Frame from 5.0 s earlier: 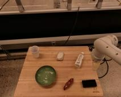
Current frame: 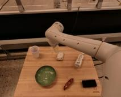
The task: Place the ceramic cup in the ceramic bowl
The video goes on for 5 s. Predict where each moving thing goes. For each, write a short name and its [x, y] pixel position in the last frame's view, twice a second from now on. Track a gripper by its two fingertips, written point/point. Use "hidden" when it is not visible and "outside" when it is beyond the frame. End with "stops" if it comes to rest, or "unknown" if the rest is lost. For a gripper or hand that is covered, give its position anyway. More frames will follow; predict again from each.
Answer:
robot's right gripper: [56, 53]/[48, 43] [54, 52]/[45, 42] [51, 52]/[43, 43] [49, 53]/[40, 44] [47, 55]/[37, 47] [46, 56]/[36, 49] [46, 58]/[36, 51] [46, 59]/[36, 53] [45, 58]/[34, 52] [44, 57]/[33, 53] [45, 57]/[35, 53]

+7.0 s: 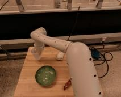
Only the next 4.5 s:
translucent white cup: [36, 54] [36, 54] [38, 56] [39, 58] [40, 60] [43, 63] [43, 66] [44, 66] [44, 67] [46, 70]
robot's right gripper: [40, 56]/[39, 55] [41, 56]/[40, 56] [42, 57]/[41, 56] [43, 59]/[43, 59] [46, 63]/[45, 63] [48, 67]/[47, 66] [48, 69]/[47, 69] [49, 70]/[47, 69] [52, 71]/[45, 69] [55, 72]/[43, 68]

